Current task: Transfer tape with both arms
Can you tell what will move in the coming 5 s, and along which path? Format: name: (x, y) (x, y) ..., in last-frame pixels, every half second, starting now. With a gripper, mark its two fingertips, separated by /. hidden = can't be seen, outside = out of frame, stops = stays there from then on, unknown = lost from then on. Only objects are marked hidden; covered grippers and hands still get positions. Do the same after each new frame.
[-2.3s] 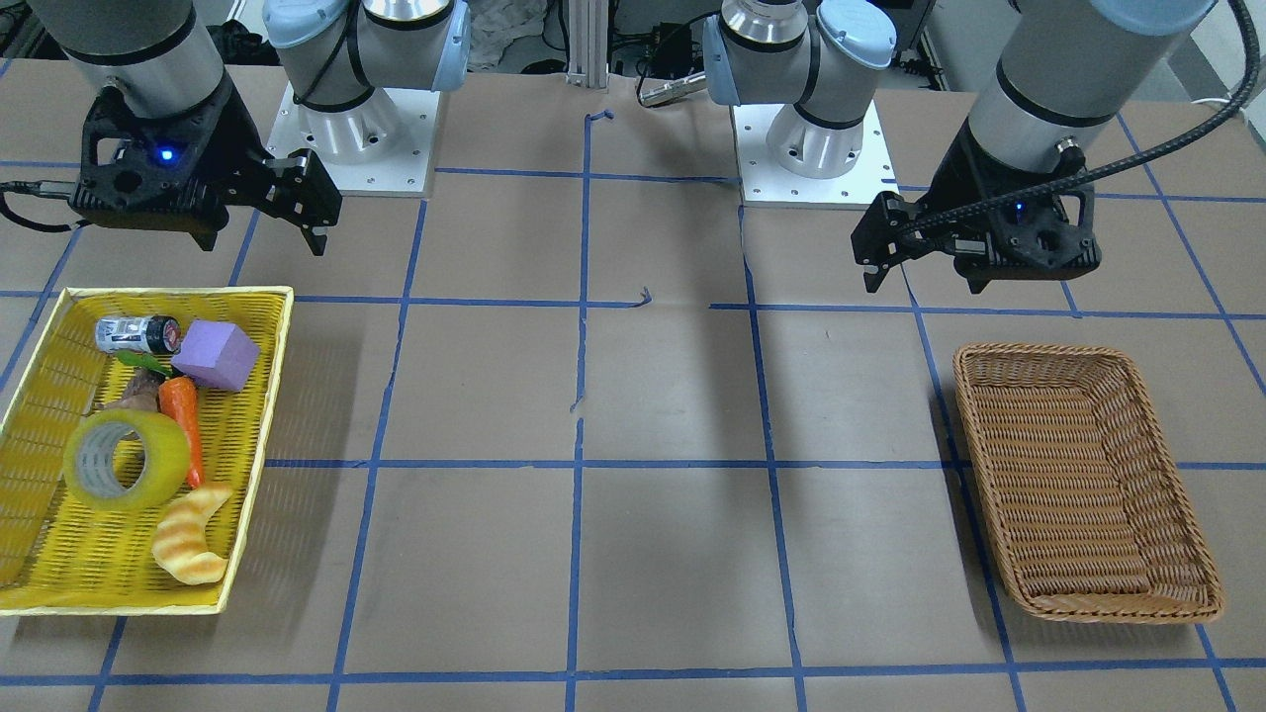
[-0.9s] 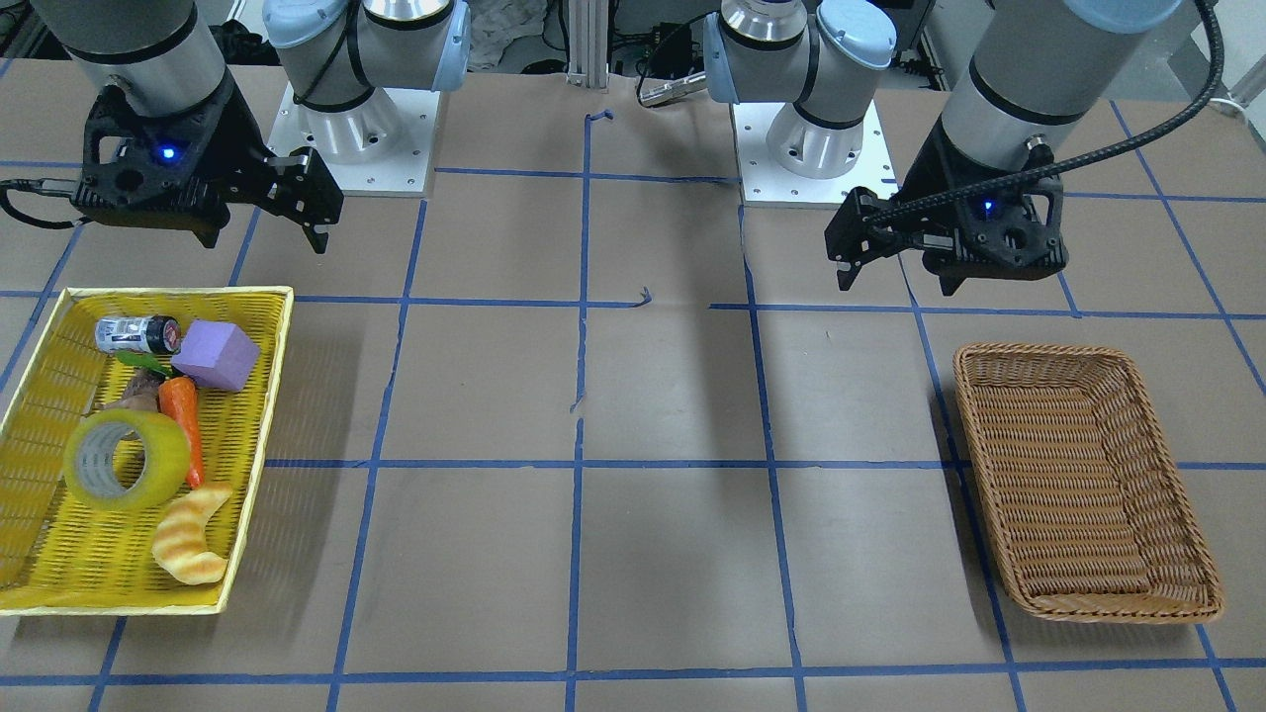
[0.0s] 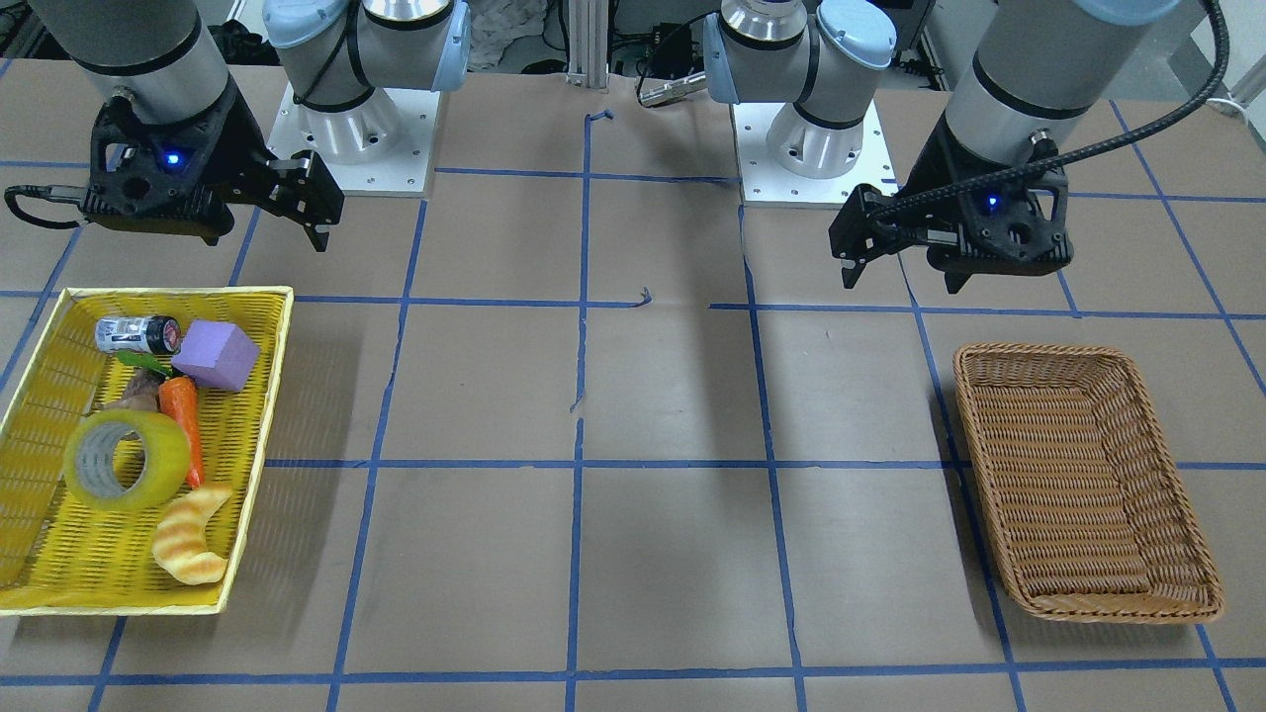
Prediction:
yellow tape roll: (127, 459) (127, 459) (127, 459) (127, 459) (127, 459) (127, 459) (125, 450) (122, 438) (119, 427) (248, 414) (400, 401)
robot's right gripper: (322, 243)/(223, 238) (326, 243)/(227, 238) (307, 271)/(210, 264) (211, 365)/(119, 349) (175, 458)/(90, 448) (187, 477)/(108, 469) (195, 463)/(141, 453) (178, 459)/(161, 455) (152, 447)/(134, 441) (342, 442)/(324, 433) (498, 424)/(483, 416)

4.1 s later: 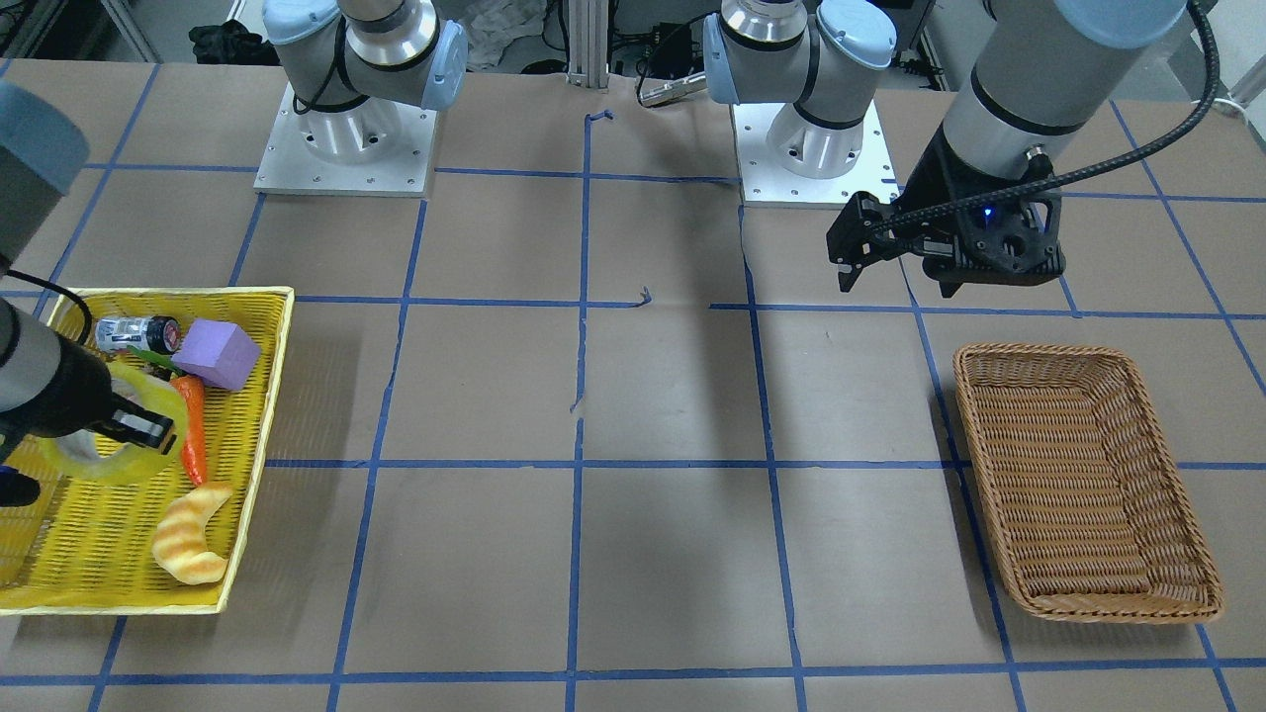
yellow tape roll: (119, 425) (270, 412) (422, 399) (565, 387) (619, 382) (637, 383) (649, 384) stops
robot's left gripper: (939, 289)/(847, 285) (940, 289)/(848, 285) (941, 289)/(849, 285) (941, 289)/(849, 285) (941, 289)/(849, 285) (939, 290)/(847, 286) (917, 291)/(828, 284) (860, 292)/(775, 280) (779, 326)/(701, 314) (742, 362)/(672, 353) (720, 376)/(653, 366)
robot's right gripper: (167, 445)/(149, 439) (373, 440)/(356, 432) (513, 419)/(498, 411) (602, 398)/(589, 390) (653, 391)/(640, 383) (676, 386)/(659, 376) (674, 391)/(619, 365) (520, 394)/(448, 369) (429, 361)/(349, 341) (401, 344)/(314, 329) (389, 330)/(295, 322)

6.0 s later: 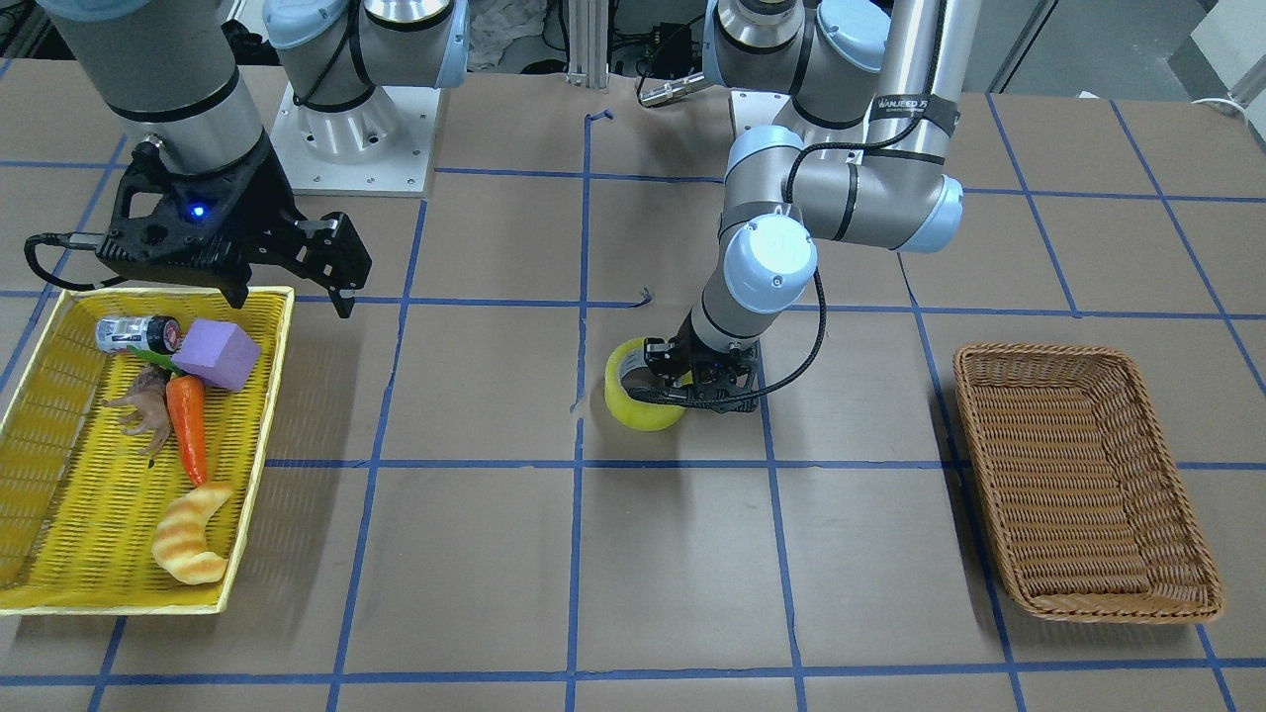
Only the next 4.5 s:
yellow tape roll: (647, 384) (695, 401) (834, 408) (991, 414) (1070, 431) (1073, 458) (1074, 473) stops
robot's left gripper: (694, 382)/(666, 380) (727, 401)/(711, 399) (905, 431)/(886, 428) (1102, 428)/(1083, 424) (1136, 460)/(1116, 456) (1145, 480)/(1092, 469) (1105, 470)/(1023, 460) (969, 409)/(882, 411) (929, 300)/(833, 298) (898, 254)/(800, 250)

